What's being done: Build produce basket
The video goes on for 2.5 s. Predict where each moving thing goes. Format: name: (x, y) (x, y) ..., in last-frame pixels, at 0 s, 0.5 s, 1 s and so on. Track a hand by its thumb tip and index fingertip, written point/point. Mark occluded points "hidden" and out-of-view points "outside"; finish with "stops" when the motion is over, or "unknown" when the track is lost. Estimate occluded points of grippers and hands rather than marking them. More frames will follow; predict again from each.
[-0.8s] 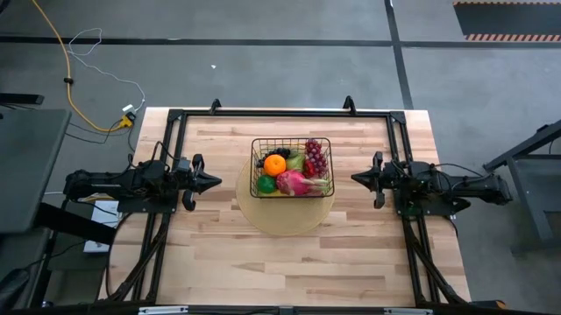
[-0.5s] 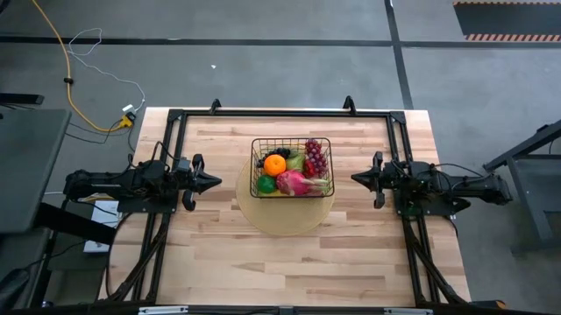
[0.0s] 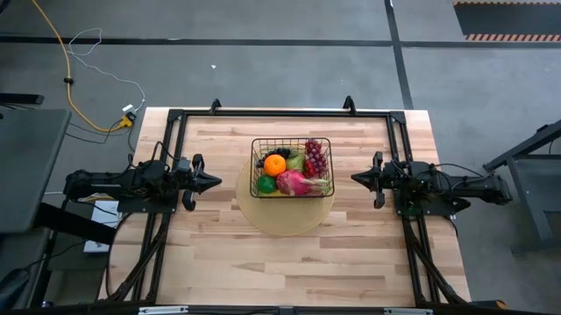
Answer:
human hand: outside outside (4, 270)/(23, 269) (8, 277)/(25, 275) (9, 278)/(27, 276) (10, 279)/(29, 278)

